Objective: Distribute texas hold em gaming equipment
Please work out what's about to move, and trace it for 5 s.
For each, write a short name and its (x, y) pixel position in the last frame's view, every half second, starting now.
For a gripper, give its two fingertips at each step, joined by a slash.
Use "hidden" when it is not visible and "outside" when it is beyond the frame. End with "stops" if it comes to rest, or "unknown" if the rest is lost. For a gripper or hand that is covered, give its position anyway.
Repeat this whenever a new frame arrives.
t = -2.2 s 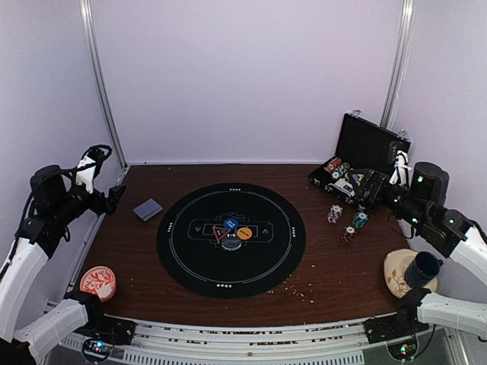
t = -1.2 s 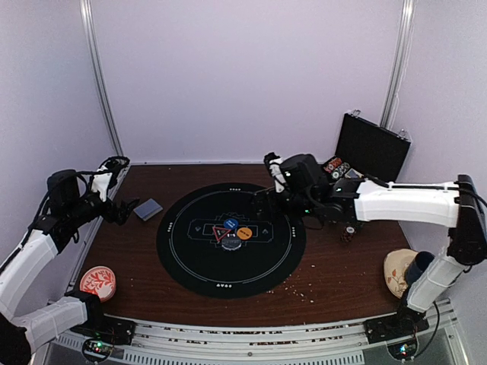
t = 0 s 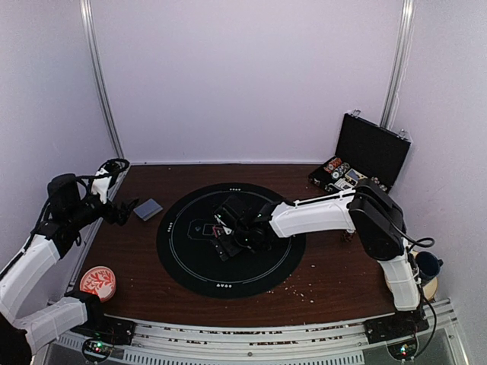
right gripper: (224, 259)/(214, 242) (227, 261)/(218, 243) (229, 259)/(220, 242) (231, 259)/(223, 243) (250, 261)/(243, 245) (277, 252)/(270, 236) (287, 245)/(282, 228) (289, 243)/(285, 227) (275, 241)/(269, 225) (253, 240)/(246, 222) (236, 244)/(228, 225)

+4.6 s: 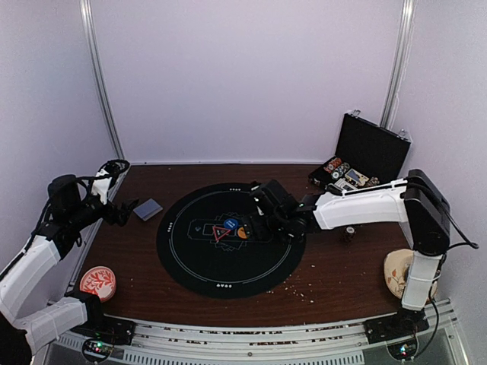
red triangular all-in marker: (221, 233) hidden hidden hidden (202, 244) (202, 244) (202, 244) (203, 244) (203, 243) (201, 239) (195, 234)
left gripper: (139, 199)/(125, 202) (139, 199)/(125, 202) (139, 199)/(125, 202) (143, 204)/(128, 206) (153, 217)/(137, 217) (186, 242)/(175, 236) (208, 254)/(193, 244) (209, 251)/(195, 243) (209, 248)/(197, 241) (205, 242)/(196, 237) (198, 238)/(190, 232)
right gripper: (250, 240)/(243, 221) (234, 245)/(226, 225) (219, 250)/(209, 229) (210, 253)/(200, 233) (213, 254)/(202, 236) (266, 256)/(260, 236) (267, 249)/(262, 228) stops

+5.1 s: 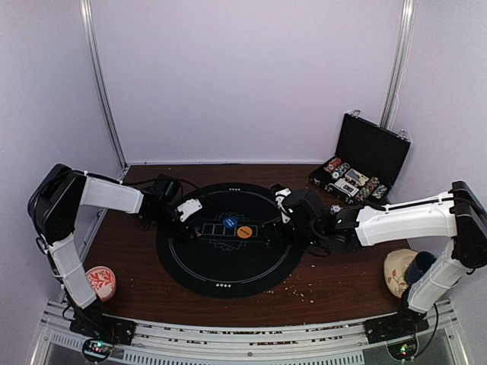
red triangular all-in marker: (193, 233) (180, 228) (176, 228) (172, 227) (168, 227) stops
left gripper: (196, 236)/(188, 231) (184, 232)/(174, 227) (177, 225)/(166, 220) (170, 218)/(157, 214) (163, 211)/(149, 207) (160, 214)/(144, 211) stops
right gripper: (269, 248)/(264, 227) (269, 248)/(264, 227) (256, 248)/(251, 227) (244, 247)/(237, 227) (231, 247)/(223, 227) (231, 237)/(224, 218) (225, 238)/(218, 220) (227, 235)/(219, 220) (228, 234)/(221, 220) (228, 234)/(221, 220) (229, 247)/(221, 232)

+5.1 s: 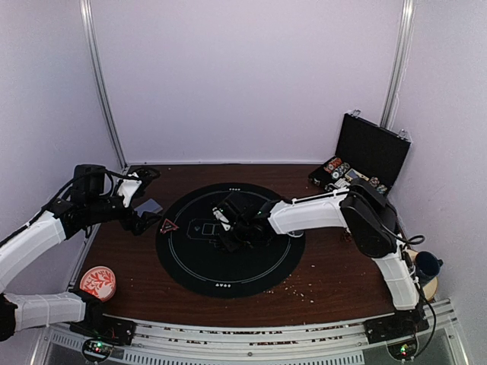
right gripper: (229, 252)/(221, 237) (229, 279)/(220, 266) (229, 298)/(218, 285) (230, 289)/(220, 274) (234, 255)/(226, 235) (236, 239)/(229, 219) (236, 243)/(230, 224) (237, 244)/(231, 226) (238, 243)/(232, 226) stops

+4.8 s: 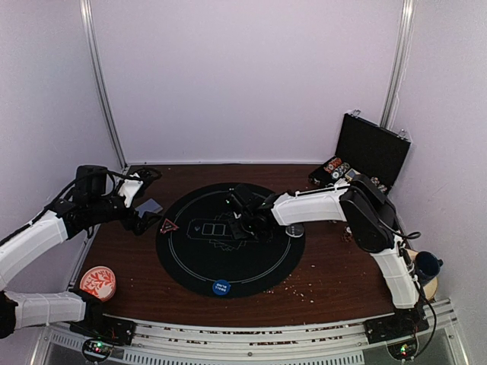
right gripper: (237, 239)/(231, 223) (237, 244)/(231, 227) (240, 243)/(234, 227) (234, 236)/(228, 220) (232, 222)/(227, 206) (234, 206)/(230, 190) (234, 206)/(230, 190) (233, 207)/(229, 191) (236, 208)/(230, 192) stops

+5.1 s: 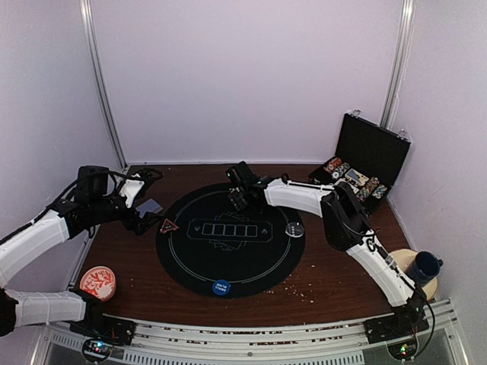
right gripper: (238, 211)/(229, 195) (241, 210)/(231, 195) (247, 211)/(235, 196) (254, 250)/(239, 238) (261, 295)/(244, 286) (255, 304)/(237, 295) (250, 306)/(231, 297) (249, 302)/(231, 293) (248, 297)/(232, 287) (249, 294)/(234, 284) (249, 293)/(234, 283)

